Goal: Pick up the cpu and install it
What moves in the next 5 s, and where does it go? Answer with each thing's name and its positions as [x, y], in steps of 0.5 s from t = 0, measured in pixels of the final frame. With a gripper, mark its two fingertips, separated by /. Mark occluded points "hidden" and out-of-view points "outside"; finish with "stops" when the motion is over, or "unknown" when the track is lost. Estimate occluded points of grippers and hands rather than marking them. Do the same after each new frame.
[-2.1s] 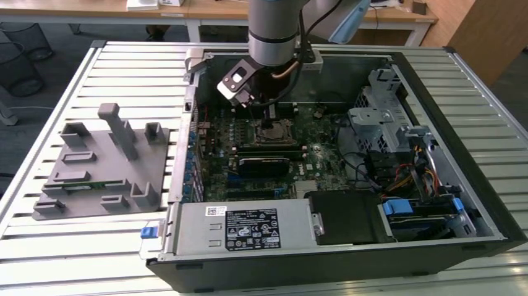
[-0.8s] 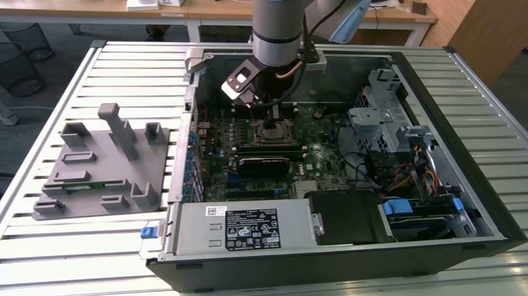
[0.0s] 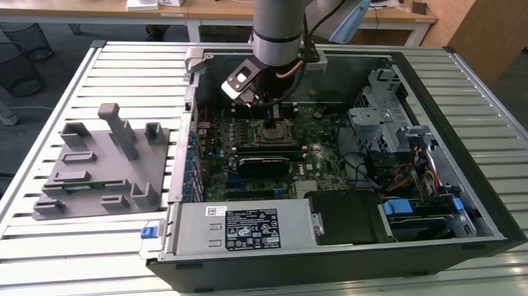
gripper: [269, 132]/[269, 131] [269, 131]/[269, 131] [269, 130]/[269, 130] [269, 130]/[269, 129] [269, 129]/[269, 128] [269, 127]/[269, 127] [269, 126]/[269, 126] [269, 125]/[269, 125] [269, 124]/[269, 124] [270, 121]/[270, 121] [270, 118]/[270, 118]

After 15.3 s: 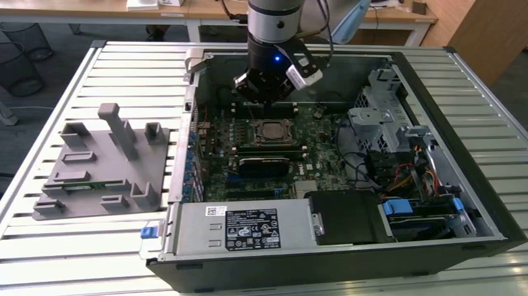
gripper: [265, 119]/[264, 119] [261, 119]/[261, 119] [261, 120]/[261, 120] [256, 120]/[256, 120] [255, 120]/[255, 120] [255, 120]/[254, 120] [252, 120]/[252, 120] [249, 120]/[248, 120] [245, 120]/[245, 120] [244, 117]/[244, 117] [242, 116]/[242, 116]

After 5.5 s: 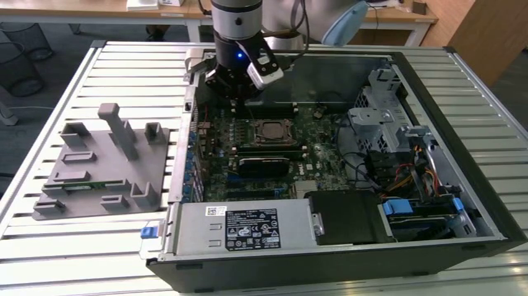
metal CPU socket lever: [250, 112] [250, 112] [250, 112] [250, 112] [250, 112] [251, 111] [252, 111] [253, 110] [255, 109] [263, 112] [269, 113]
gripper: [240, 116]/[240, 116] [239, 115]/[239, 116] [238, 115]/[238, 115] [238, 111]/[238, 111] [238, 110]/[238, 110] [242, 109]/[242, 109] [246, 109]/[245, 109] [247, 109]/[247, 109] [250, 109]/[249, 109] [255, 109]/[255, 109] [257, 109]/[257, 109]

